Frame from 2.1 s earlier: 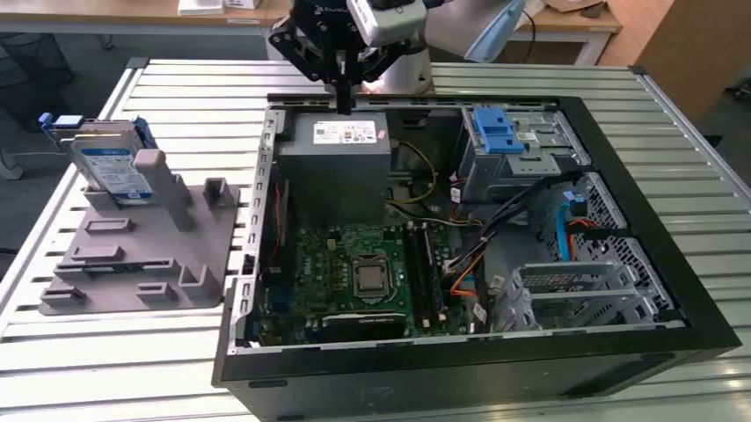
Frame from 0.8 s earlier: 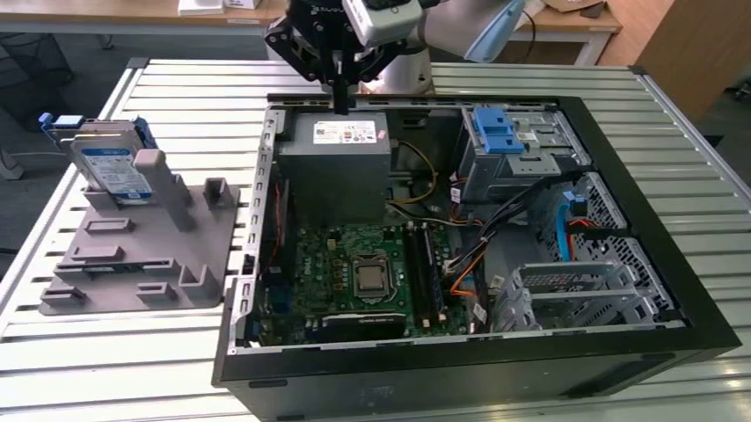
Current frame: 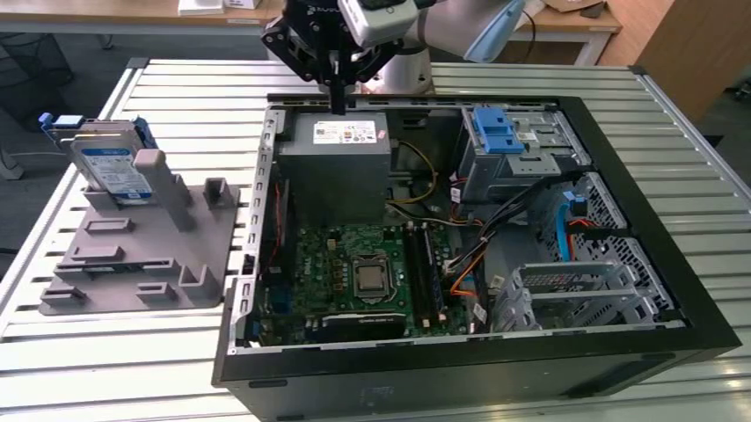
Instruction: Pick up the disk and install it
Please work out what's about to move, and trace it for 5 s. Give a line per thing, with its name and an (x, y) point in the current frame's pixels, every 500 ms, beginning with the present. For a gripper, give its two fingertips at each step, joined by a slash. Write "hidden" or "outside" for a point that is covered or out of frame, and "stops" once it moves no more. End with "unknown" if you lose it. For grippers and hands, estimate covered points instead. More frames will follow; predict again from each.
gripper: (340, 112)/(340, 112) (339, 112)/(338, 112) (338, 112)/(337, 112) (337, 112)/(336, 112) (334, 112)/(334, 112) (331, 112)/(331, 112) (327, 111)/(327, 111) (323, 110)/(322, 110) stops

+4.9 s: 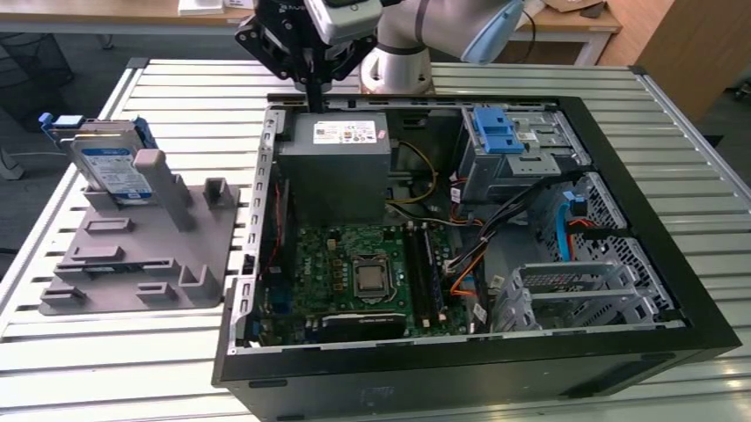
gripper: (319, 110)/(318, 110) (317, 110)/(317, 110) (316, 110)/(315, 110) (313, 110)/(313, 110) (313, 110)/(312, 110) (310, 111)/(310, 111) (310, 111)/(309, 111) (306, 111)/(305, 111) (298, 112)/(298, 112) (287, 111)/(287, 111) (276, 111)/(275, 111)

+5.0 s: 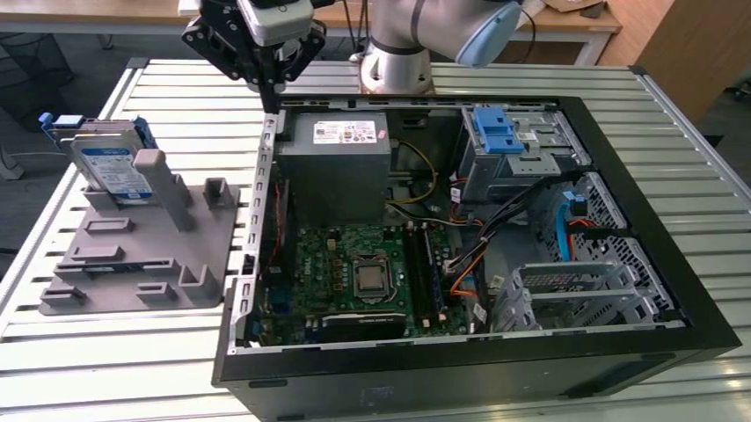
gripper: (276, 111)/(275, 111) (275, 111)/(274, 111) (274, 111)/(274, 111) (273, 111)/(273, 111) (270, 111)/(270, 111) (267, 111)/(267, 111) (265, 111)/(264, 111) (262, 111)/(262, 111) (260, 111)/(259, 111) stops

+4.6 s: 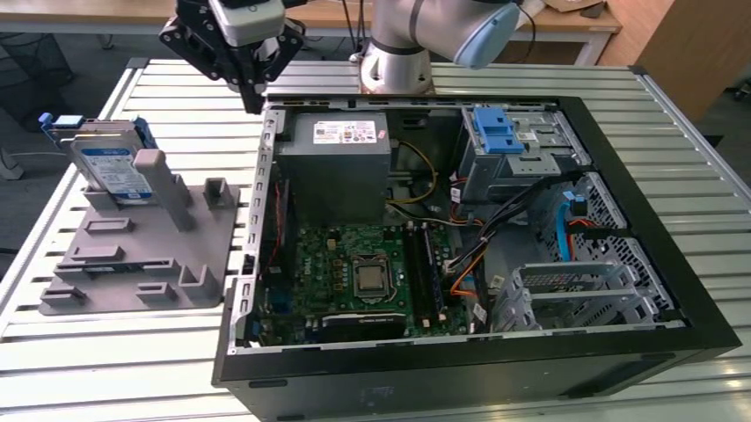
gripper: (258, 111)/(257, 111) (256, 111)/(255, 111) (254, 111)/(253, 111) (252, 111)/(251, 111) (250, 111)/(250, 111) (248, 111)/(247, 111) (246, 111)/(245, 111) (244, 111)/(243, 111) (242, 112)/(242, 112) (240, 112)/(239, 112) (236, 112)/(235, 112)

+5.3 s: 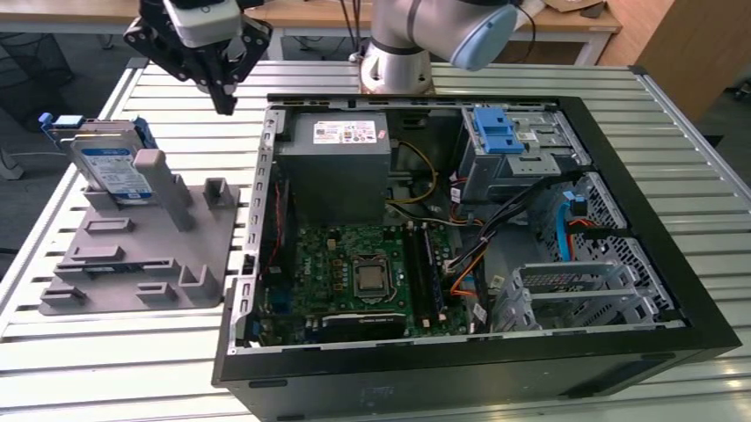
gripper: (229, 112)/(228, 112) (215, 111)/(215, 111) (203, 109)/(202, 109) (191, 109)/(190, 109) (173, 108)/(173, 108) (156, 108)/(156, 108) (139, 108)/(139, 108) (123, 109)/(123, 109) (109, 109)/(108, 109) (92, 110)/(91, 110) (76, 110)/(75, 110)

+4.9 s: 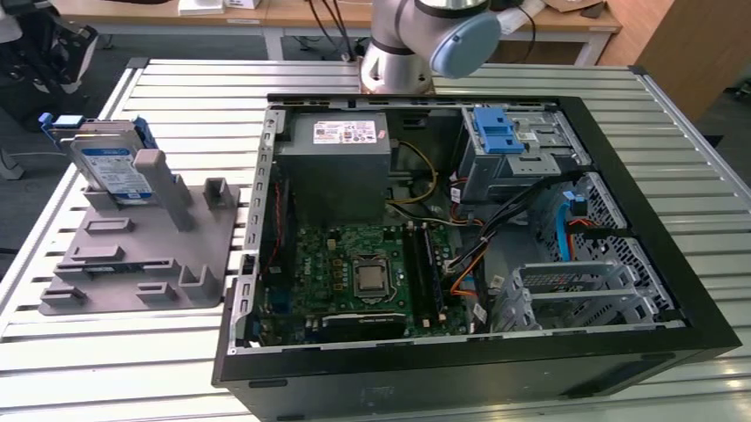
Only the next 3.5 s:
gripper: (79, 110)/(78, 110) (63, 111)/(63, 111) (56, 110)/(56, 110) stops

